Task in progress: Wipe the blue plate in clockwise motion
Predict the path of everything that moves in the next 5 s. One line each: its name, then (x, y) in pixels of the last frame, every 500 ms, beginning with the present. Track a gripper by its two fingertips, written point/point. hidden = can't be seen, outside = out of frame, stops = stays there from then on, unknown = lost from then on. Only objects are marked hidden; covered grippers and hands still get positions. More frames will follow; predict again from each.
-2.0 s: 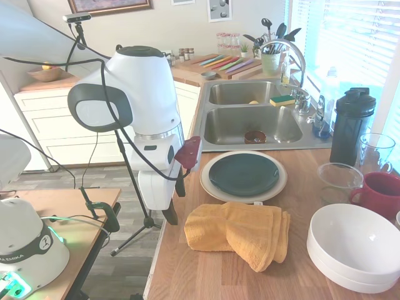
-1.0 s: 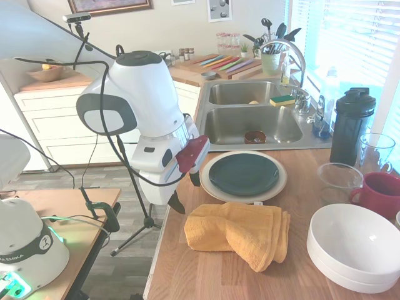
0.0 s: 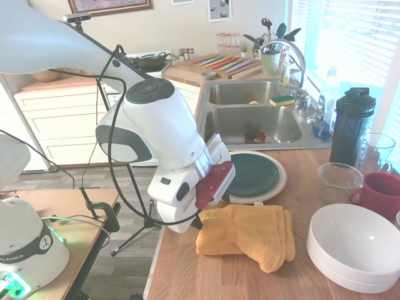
yellow towel: (248, 234) (249, 235) (249, 235) (250, 235) (251, 235) (246, 233) (224, 217) (218, 177) (229, 137) (237, 128) (246, 149)
gripper: (207, 230)/(225, 202) (202, 247)/(222, 218) (208, 247)/(225, 218) (211, 247)/(227, 218) (215, 240)/(223, 224) (219, 231)/(219, 230) (196, 207)/(196, 207) (201, 161)/(201, 161) (214, 123)/(214, 123) (224, 114)/(224, 114) (244, 144)/(244, 144)

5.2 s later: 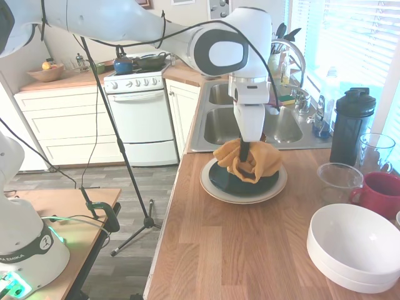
yellow towel: (249, 159) (236, 174) (225, 170) (238, 171) (250, 171) (252, 173) (237, 177) (229, 168) (235, 162) (255, 164) (265, 173)
gripper: (244, 157)/(244, 157) (222, 179)/(222, 179) (211, 169)/(211, 169) (219, 158)/(219, 158) (243, 164)/(243, 164) (251, 177)/(251, 177) (224, 175)/(224, 175) (209, 163)/(209, 163) (218, 157)/(218, 157) (245, 164)/(245, 164) (258, 177)/(258, 177)

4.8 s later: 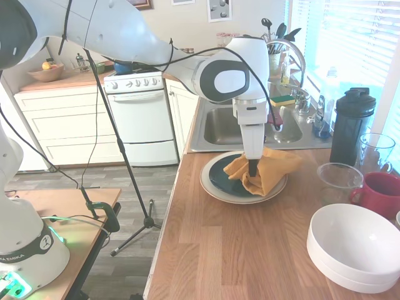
yellow towel: (264, 170) (257, 177) (241, 177) (235, 168) (237, 164) (271, 175) (286, 198) (279, 222) (262, 233) (251, 239) (251, 240)
gripper: (254, 172)/(254, 172) (249, 181)/(249, 181) (220, 175)/(220, 175) (216, 160)/(216, 160) (223, 149)/(223, 149) (258, 161)/(258, 161) (297, 157)/(297, 157) (258, 205)/(258, 205) (211, 241)/(211, 241) (210, 246)/(210, 246) (210, 234)/(210, 234)

